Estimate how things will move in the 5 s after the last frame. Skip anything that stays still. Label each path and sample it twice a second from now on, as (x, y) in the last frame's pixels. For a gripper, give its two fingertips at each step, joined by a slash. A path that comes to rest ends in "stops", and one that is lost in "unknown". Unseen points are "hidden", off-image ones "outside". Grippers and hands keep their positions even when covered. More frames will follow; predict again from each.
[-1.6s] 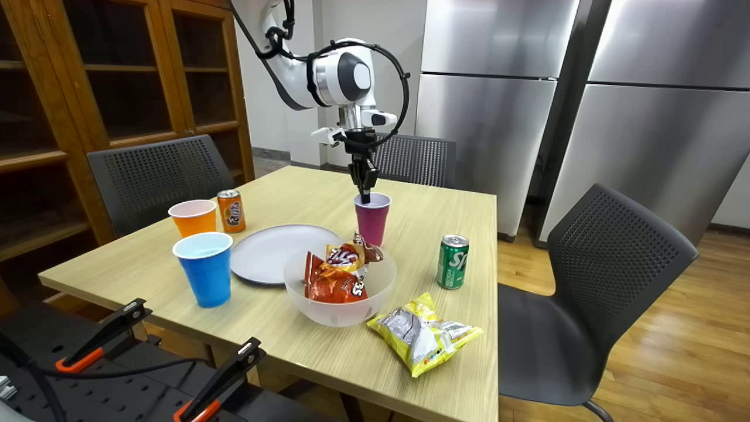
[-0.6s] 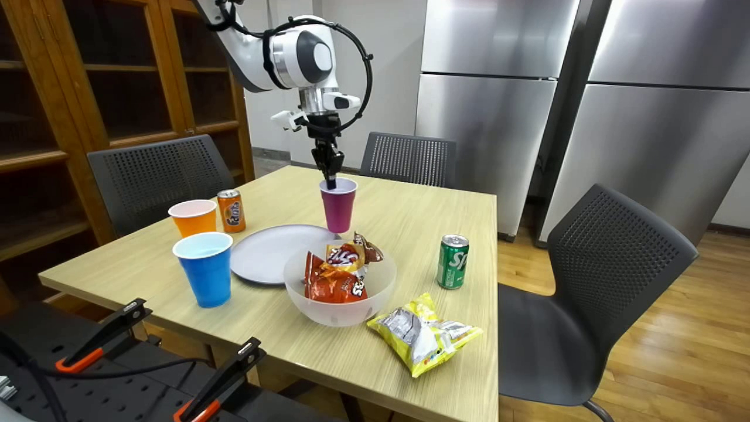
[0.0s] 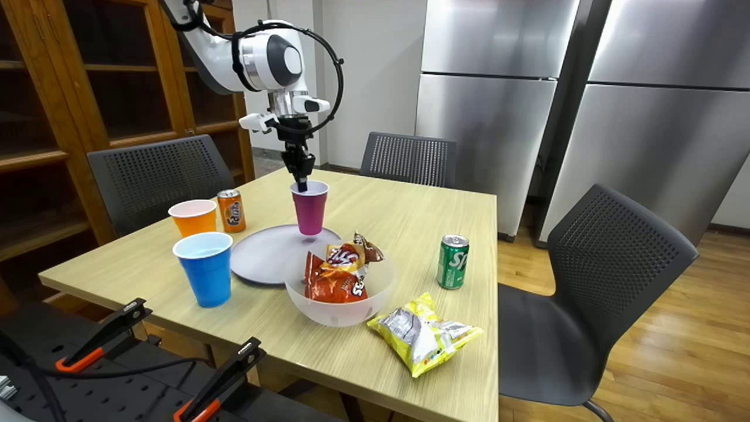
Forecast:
purple plastic cup: (309, 207) (305, 212) (300, 216) stops
gripper: (303, 191)/(303, 191) (295, 197)/(294, 197) (296, 201)/(291, 200) (296, 194)/(281, 190) (287, 177)/(268, 172) (273, 171)/(252, 167) (253, 174)/(228, 172) (248, 180)/(220, 180) (246, 185)/(214, 187) (245, 186)/(213, 188) (228, 190)/(194, 191)

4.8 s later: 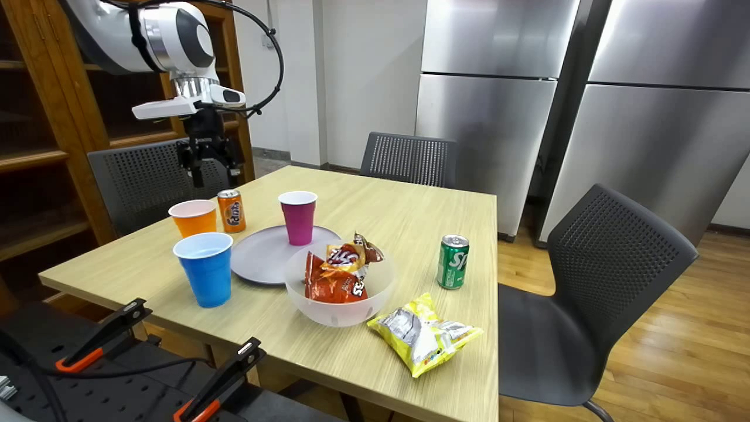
orange plastic cup: (196, 224) (196, 224) (196, 224) (195, 224) (193, 225) (190, 224) (196, 217) (217, 209) (234, 205) (240, 210) (244, 213)
gripper: (234, 186)/(201, 187) (226, 200)/(191, 201) (225, 213)/(191, 210) (223, 220)/(197, 217) (207, 224)/(201, 223) (202, 223)/(201, 223) (207, 214)/(206, 214) (226, 206)/(225, 206) (244, 204)/(244, 204) (249, 211)/(248, 210) (256, 217)/(255, 217)

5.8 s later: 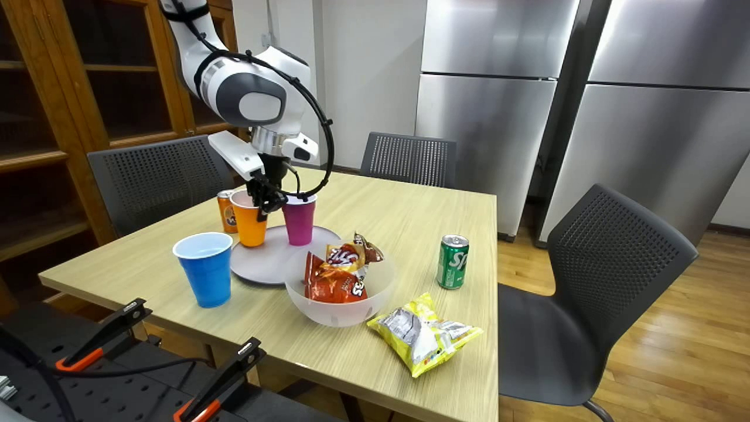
orange plastic cup: (250, 218) (251, 220) (251, 220) (244, 217) (237, 215) (236, 216) (241, 221) (245, 227) (245, 229) stops
gripper: (261, 220)/(257, 217) (268, 224)/(250, 209) (266, 222)/(245, 206) (253, 219)/(246, 214) (247, 216)/(246, 215) (245, 217)/(245, 217) (254, 223)/(253, 222) (256, 228)/(256, 228) (257, 230)/(256, 229) (260, 234)/(252, 229) (270, 235)/(245, 220)

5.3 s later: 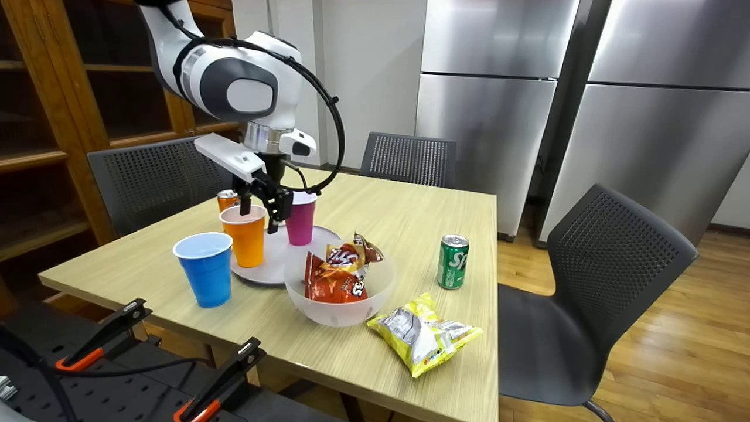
gripper: (272, 231)/(245, 215) (276, 219)/(245, 202) (268, 214)/(235, 198) (263, 230)/(226, 213) (266, 238)/(226, 222) (249, 251)/(205, 236) (238, 273)/(191, 258) (217, 278)/(193, 271) (206, 273)/(204, 272) (207, 268)/(204, 267) (219, 255)/(216, 254)

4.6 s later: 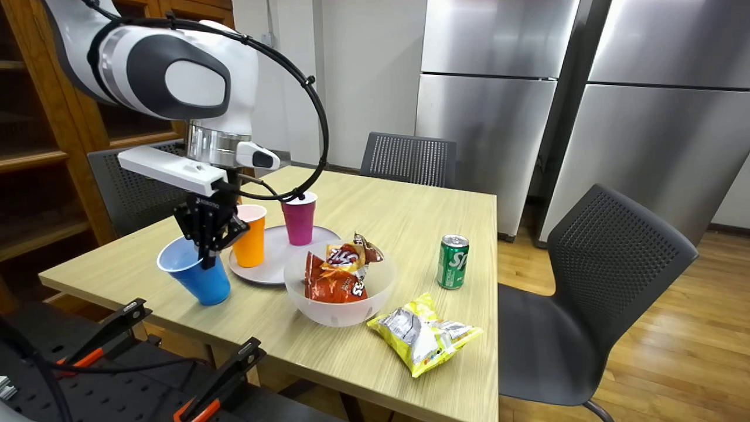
blue plastic cup: (196, 270) (211, 256) (223, 255) (235, 254) (246, 252) (254, 246) (262, 240) (270, 236) (277, 237) (281, 238) (285, 240)
gripper: (207, 266)/(205, 266) (222, 253)/(220, 252) (236, 252)/(234, 251) (244, 253)/(242, 252) (255, 250)/(253, 249) (264, 240)/(261, 239) (269, 236)/(267, 235) (276, 234)/(274, 233) (283, 235)/(282, 234) (284, 238)/(282, 237) (288, 240)/(286, 239)

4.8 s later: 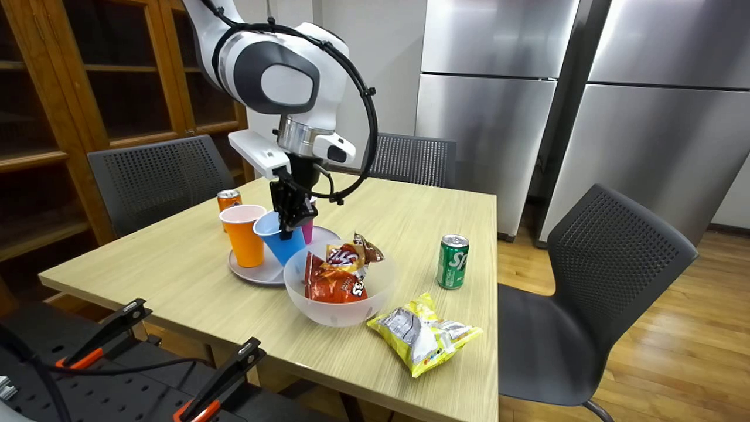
gripper: (285, 239)/(284, 238) (290, 241)/(289, 240) (288, 242)/(287, 241) (289, 241)/(288, 240) (290, 241)/(289, 240) (290, 240)/(289, 239) (291, 243)/(289, 237) (296, 249)/(290, 227) (301, 249)/(294, 221) (308, 242)/(301, 213) (314, 236)/(307, 206)

